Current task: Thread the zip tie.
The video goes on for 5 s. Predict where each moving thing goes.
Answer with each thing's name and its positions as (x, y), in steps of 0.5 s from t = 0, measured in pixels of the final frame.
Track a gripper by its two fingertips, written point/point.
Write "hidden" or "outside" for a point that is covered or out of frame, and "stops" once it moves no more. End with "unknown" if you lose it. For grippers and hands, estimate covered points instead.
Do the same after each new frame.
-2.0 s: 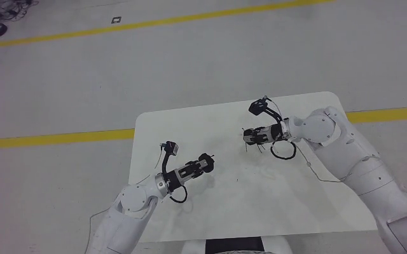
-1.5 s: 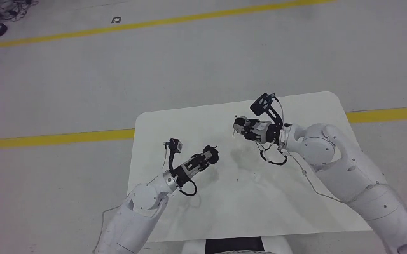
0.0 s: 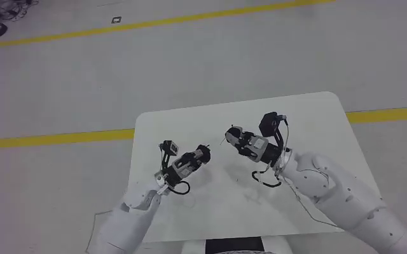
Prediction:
black zip tie: (226, 135) (227, 134) (221, 140) (221, 139) (220, 141) (220, 142) (221, 144) (223, 147) (223, 150) stops
black zip tie: (198, 154) (202, 159) (200, 158) (200, 159) (200, 160) stops
left gripper: (205, 146)/(207, 148) (210, 152)/(211, 154) (209, 152)/(211, 154) (209, 153)/(211, 155) (209, 154)/(211, 156) (208, 155)/(210, 157) stops
right gripper: (226, 133)/(226, 136) (226, 133)/(226, 135) (221, 137)/(219, 140) (220, 136)/(219, 139) (219, 139)/(218, 141) (218, 141)/(218, 143) (219, 142)/(218, 145) (221, 146)/(220, 148) (220, 149)/(220, 150) stops

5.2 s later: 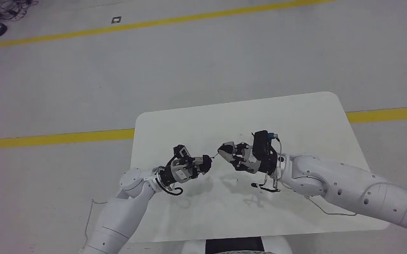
black zip tie: (221, 150) (220, 151) (220, 152) (219, 151) (216, 150) (213, 149) (208, 143) (203, 138) stops
black zip tie: (200, 163) (202, 163) (202, 162) (201, 161) (201, 160) (201, 159) (199, 156) stops
left gripper: (209, 157)/(211, 159) (211, 157)/(212, 159) (211, 156)/(213, 158) (210, 154)/(212, 157) (210, 154)/(212, 156) (209, 152)/(211, 155) (206, 149)/(208, 151) (203, 146)/(205, 148) (204, 147)/(206, 149) stops
right gripper: (218, 149)/(218, 150) (218, 150)/(217, 152) (218, 150)/(217, 152) (219, 148)/(217, 154) (221, 144)/(216, 157) (224, 140)/(217, 159) (235, 132)/(221, 159) (246, 124)/(226, 159) (242, 126)/(221, 161) (238, 127)/(216, 163) (228, 131)/(212, 158)

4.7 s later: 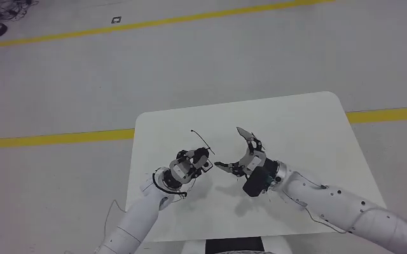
black zip tie: (198, 156) (198, 156) (198, 156) (198, 156) (198, 156) (198, 156) (199, 155) (201, 155) (202, 154) (205, 158) (209, 160)
left gripper: (205, 149)/(207, 150) (205, 149)/(207, 150) (205, 149)/(207, 150) (205, 149)/(207, 150) (205, 149)/(207, 150) (205, 149)/(207, 150) (206, 148)/(208, 150) (207, 148)/(209, 150) (207, 148)/(209, 150) (202, 144)/(216, 158) (200, 141)/(221, 161)
right gripper: (237, 127)/(214, 164) (222, 134)/(210, 154) (217, 138)/(208, 154) (215, 143)/(208, 156) (213, 145)/(209, 154) (212, 148)/(210, 152) (212, 149)/(212, 150) (213, 149)/(214, 150) (215, 148)/(216, 150) stops

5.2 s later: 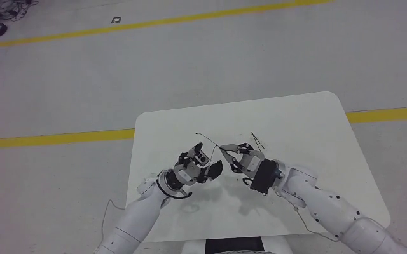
black zip tie: (211, 141) (211, 140) (209, 145) (209, 142) (213, 137) (217, 133) (216, 131) (214, 135) (211, 140) (213, 142) (214, 144)
black zip tie: (211, 159) (209, 158) (212, 162) (215, 161) (216, 158) (215, 154) (214, 152) (209, 150) (207, 156) (205, 154) (202, 153)
left gripper: (202, 142)/(221, 160) (211, 149)/(216, 153) (212, 150)/(216, 153) (210, 148)/(216, 153) (208, 146)/(218, 154) (207, 144)/(220, 156) (209, 144)/(221, 155) (205, 140)/(213, 145) (205, 140)/(212, 145) (205, 141)/(210, 144) (204, 142)/(208, 143)
right gripper: (219, 146)/(219, 148) (219, 146)/(219, 148) (216, 150)/(217, 152) (218, 146)/(218, 148) (221, 142)/(221, 144) (225, 138)/(225, 140) (224, 137)/(224, 138) (221, 140)/(221, 142) (219, 145)/(219, 147) stops

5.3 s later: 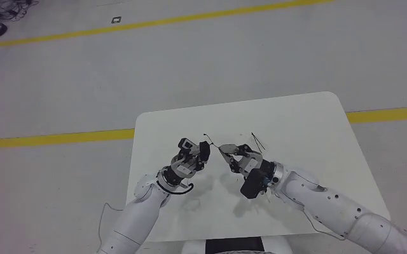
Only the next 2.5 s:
black zip tie: (215, 145) (215, 147) (216, 149) (208, 154) (208, 158) (202, 161)
black zip tie: (201, 152) (197, 150) (194, 149) (193, 148) (193, 151) (187, 153)
left gripper: (203, 142)/(207, 143) (201, 141)/(204, 142) (198, 140)/(201, 141) (198, 140)/(200, 141) (198, 143)/(201, 144) (193, 143)/(196, 144)
right gripper: (219, 147)/(219, 149) (219, 148)/(219, 150) (219, 149)/(219, 151) (234, 139)/(227, 148) (268, 118)/(242, 148) (279, 114)/(252, 142)

